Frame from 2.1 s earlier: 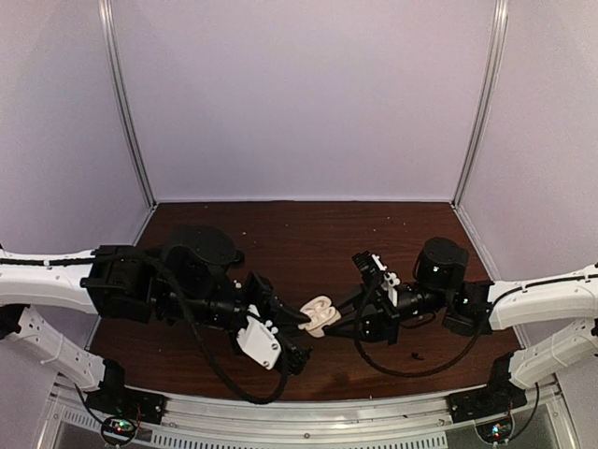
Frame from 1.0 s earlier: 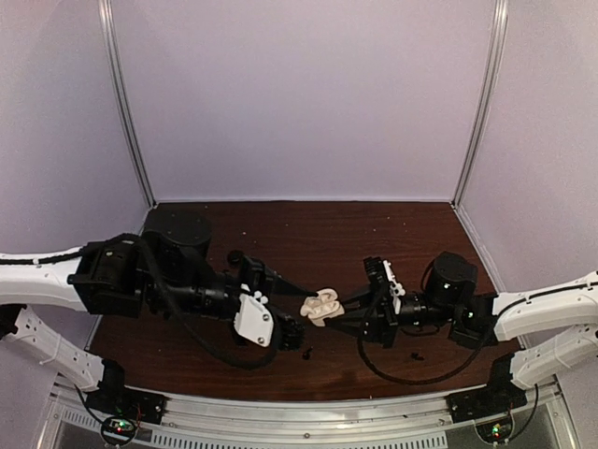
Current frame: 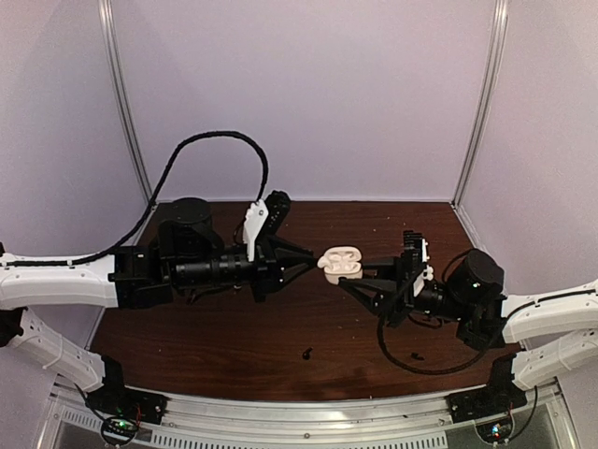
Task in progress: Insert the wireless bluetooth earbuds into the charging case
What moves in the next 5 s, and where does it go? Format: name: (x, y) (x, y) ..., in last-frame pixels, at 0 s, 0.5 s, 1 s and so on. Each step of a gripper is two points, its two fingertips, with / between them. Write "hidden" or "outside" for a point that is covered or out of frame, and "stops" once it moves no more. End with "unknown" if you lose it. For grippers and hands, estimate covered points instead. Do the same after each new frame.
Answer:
white charging case: (342, 265) (342, 263) (342, 262) (344, 261) (349, 262) (356, 264) (359, 265) (362, 264) (366, 263) (369, 262) (373, 261)
white earbud: (323, 263) (326, 264) (329, 263) (335, 262) (341, 263) (348, 264) (351, 266) (354, 265) (358, 263) (362, 262) (366, 261)
white earbud: (237, 285) (237, 285) (237, 285) (237, 285) (237, 285) (237, 285) (237, 285) hidden hidden hidden (291, 310)
robot's left gripper: (314, 255)/(318, 261) (320, 258)/(322, 262) (324, 254)/(325, 258) (329, 258)/(330, 263) (280, 227)/(288, 235) (221, 264)/(237, 266) (219, 287)/(235, 285) (228, 288)/(245, 286) (239, 284)/(247, 283) (278, 297)/(283, 299) (286, 304)/(296, 316)
robot's right gripper: (340, 279)/(342, 269) (340, 277)/(342, 267) (339, 276)/(342, 266) (340, 274)/(342, 264) (346, 273)/(348, 264) (354, 276)/(357, 269) (356, 275)/(359, 268) (358, 275)/(362, 269) (363, 272)/(366, 265) (367, 270)/(370, 263) (370, 272)/(373, 265)

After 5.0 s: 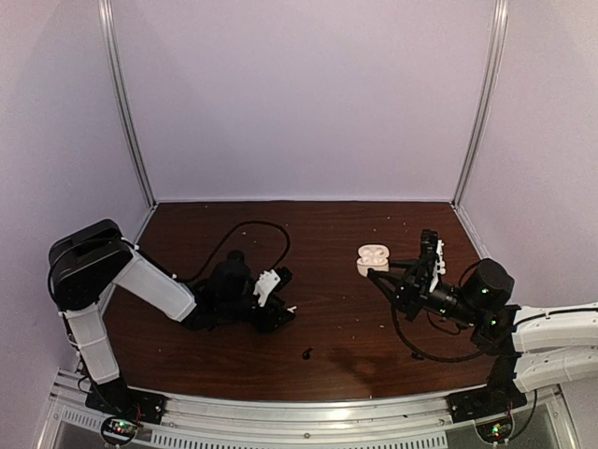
white charging case: (373, 261) (373, 262) (374, 263) (374, 263) (374, 264) (366, 277) (343, 310) (322, 322) (314, 336) (313, 339) (311, 343)
white earbud: (366, 261) (366, 262) (367, 263) (368, 263) (367, 264) (359, 278) (337, 314) (317, 327) (311, 342) hidden hidden
white earbud: (291, 310) (291, 311) (290, 307) (289, 304) (287, 301) (282, 290) (277, 282) (291, 307) (307, 326) hidden hidden
robot's left gripper: (285, 304)/(295, 317) (284, 307)/(293, 318) (284, 305)/(291, 312) (288, 303)/(295, 310) (285, 303)/(289, 307) (282, 293)/(286, 298) (276, 277)/(278, 285) (292, 305)/(291, 314) (303, 321)/(301, 329) (306, 328)/(304, 336) (311, 332)/(308, 340)
robot's right gripper: (370, 272)/(373, 265) (370, 272)/(373, 266) (370, 273)/(373, 267) (371, 274)/(374, 267) (371, 274)/(375, 267) (364, 286)/(367, 279) (344, 324)/(344, 316) (326, 336)/(324, 328) (320, 348)/(318, 341) (316, 350)/(314, 343) (315, 352)/(313, 345)

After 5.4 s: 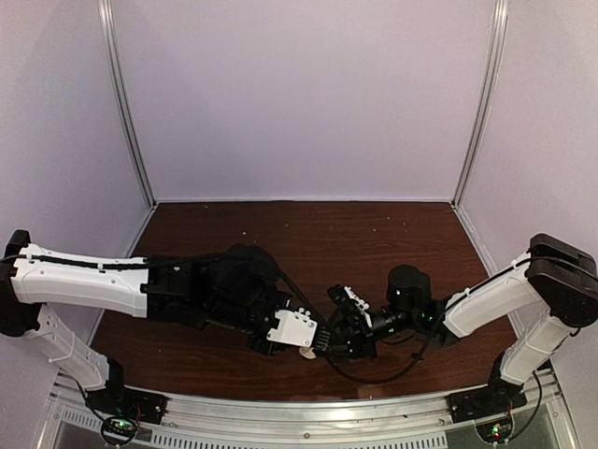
white charging case: (310, 345) hidden (311, 350) (311, 355) (312, 357) (312, 355) (312, 352) (311, 342) (332, 293) (336, 281) (336, 284)
white earbud: hidden hidden (317, 345) (317, 351) (317, 353) (316, 351) (316, 349) (316, 342) (339, 292) (343, 283) (344, 286)
robot's left gripper: (312, 330)/(310, 338) (313, 334)/(311, 342) (315, 340)/(312, 348) (316, 348)/(312, 355) (322, 343)/(312, 359) (322, 336)/(311, 356) (323, 335)/(310, 358) (320, 336)/(306, 361) (298, 277)/(300, 314) (328, 283)/(330, 312) (341, 282)/(342, 312)
robot's right gripper: (315, 353)/(312, 346) (314, 355)/(312, 349) (315, 360)/(312, 354) (316, 369)/(311, 362) (315, 370)/(310, 363) (313, 366)/(309, 358) (312, 364)/(308, 356) (314, 354)/(309, 346) (332, 306)/(331, 296) (334, 295)/(336, 285) (333, 300)/(334, 289)

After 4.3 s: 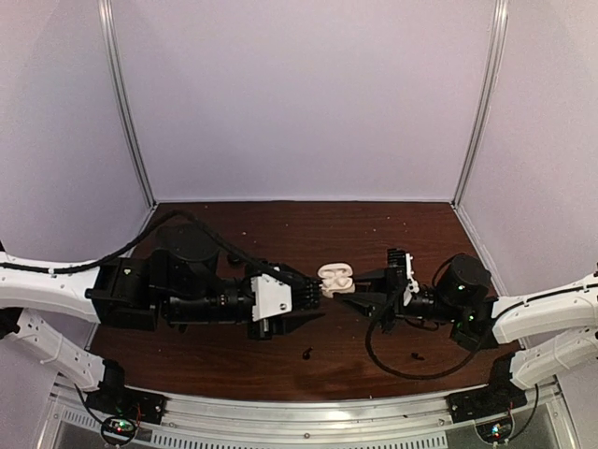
white charging case: (336, 280) (336, 283) (337, 284) (335, 289) (336, 288) (340, 282) (342, 271) (340, 253) (337, 242) (333, 249) (334, 252)
white earbud: (328, 283) hidden hidden (326, 295) hidden hidden hidden hidden hidden hidden hidden
robot's left gripper: (322, 284)/(325, 314) (336, 278)/(339, 308) (344, 296)/(343, 324) (317, 242)/(323, 288) (335, 273)/(334, 319) (338, 289)/(333, 328) (308, 234)/(322, 280) (258, 202)/(289, 224) (236, 203)/(270, 216) (220, 210)/(252, 215) (205, 233)/(234, 233)
robot's right gripper: (335, 294)/(336, 283) (333, 298)/(334, 288) (334, 299)/(335, 289) (334, 304)/(335, 294) (333, 306)/(334, 295) (334, 305)/(335, 295) (343, 266)/(346, 260) (342, 237)/(346, 236) (333, 247)/(337, 247) (331, 252)/(338, 253) (339, 248)/(355, 250)

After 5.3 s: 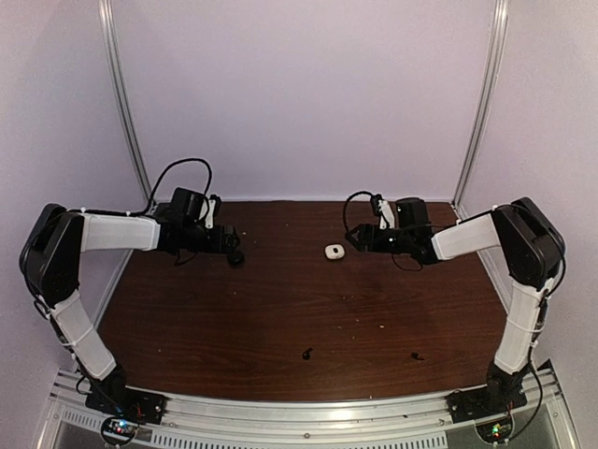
round black charging case: (235, 258) (235, 258) (237, 259) (260, 270) (295, 276) (310, 273) (312, 274) (315, 275) stops
robot's left gripper: (214, 241)/(239, 242) (227, 252)/(248, 256) (233, 255)/(246, 258) (253, 266)/(265, 273) (298, 266)/(308, 282) (308, 258)/(319, 277) (313, 261)/(323, 281) (312, 260)/(322, 281) (298, 251)/(317, 286) (272, 255)/(286, 283) (290, 259)/(295, 276)
robot's right gripper: (347, 235)/(365, 237) (356, 225)/(373, 225) (356, 226)/(372, 226) (359, 237)/(373, 237) (341, 269)/(351, 271) (327, 276)/(334, 277) (317, 275)/(324, 275) (316, 274)/(320, 273) (320, 270)/(322, 270) (324, 267)/(325, 267) (325, 274)/(325, 273)

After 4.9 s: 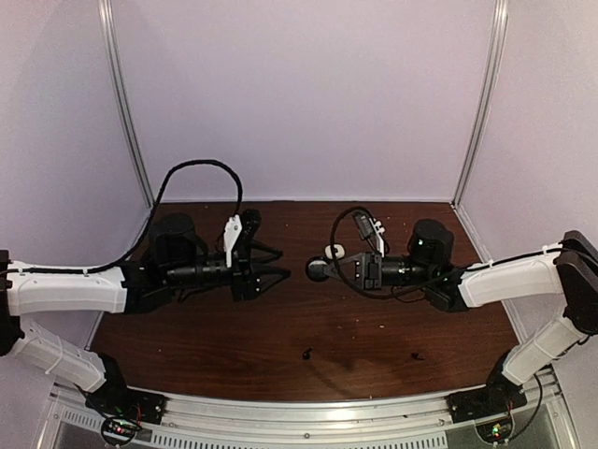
round black charging case: (317, 268) (317, 277) (318, 279) (321, 287) (318, 302) (310, 311) (304, 298) stops
robot's left gripper: (283, 254)/(290, 273) (299, 268)/(301, 282) (288, 258)/(298, 271) (238, 238)/(255, 243) (231, 239)/(249, 244) (226, 240)/(247, 246) (234, 245)/(262, 255) (272, 283)/(291, 299) (293, 293)/(308, 309) (301, 292)/(313, 304) (302, 292)/(311, 309)
robot's right gripper: (325, 270)/(325, 270) (322, 281)/(323, 279) (325, 270)/(328, 268) (323, 293)/(328, 289) (324, 296)/(329, 290) (311, 312)/(321, 299) (315, 284)/(330, 273) (359, 257)/(374, 252) (367, 253)/(379, 252) (369, 250)/(380, 250) (365, 265)/(372, 265)

